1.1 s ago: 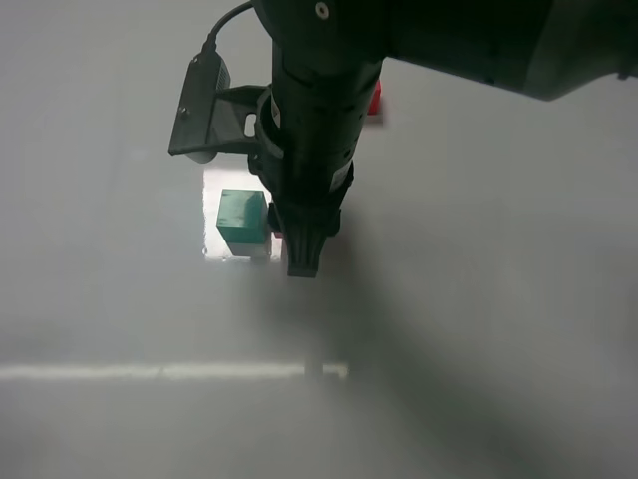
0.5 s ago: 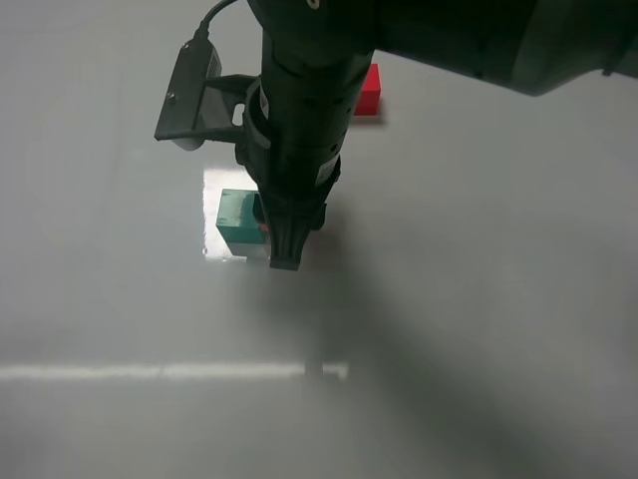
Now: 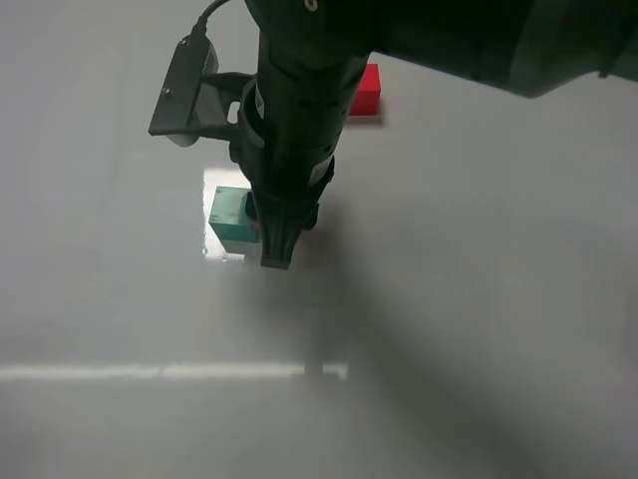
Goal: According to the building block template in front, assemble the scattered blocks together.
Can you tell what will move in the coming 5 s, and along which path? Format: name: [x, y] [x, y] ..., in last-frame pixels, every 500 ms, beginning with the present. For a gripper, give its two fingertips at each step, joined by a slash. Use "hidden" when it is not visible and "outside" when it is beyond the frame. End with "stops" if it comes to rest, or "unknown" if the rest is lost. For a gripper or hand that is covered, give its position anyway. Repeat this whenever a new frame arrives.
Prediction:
black robot gripper: [278, 237]/[282, 200] [269, 239]/[272, 201] [267, 241]/[269, 203] [269, 238]/[271, 198] [270, 249]/[272, 187] [272, 249]/[274, 184] [275, 229]/[282, 165] [307, 171]/[319, 114] [376, 164]/[387, 121] [445, 157]/[456, 127] [514, 150]/[524, 134]

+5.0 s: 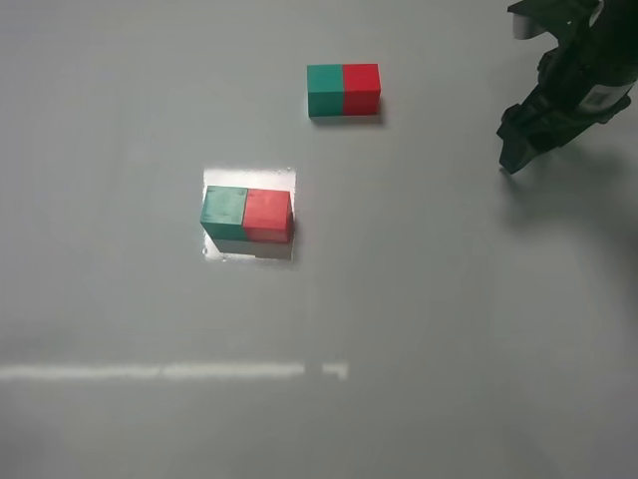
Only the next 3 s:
black robot gripper: [514, 150]/[524, 134] [558, 120]/[570, 104] outside outside outside outside outside

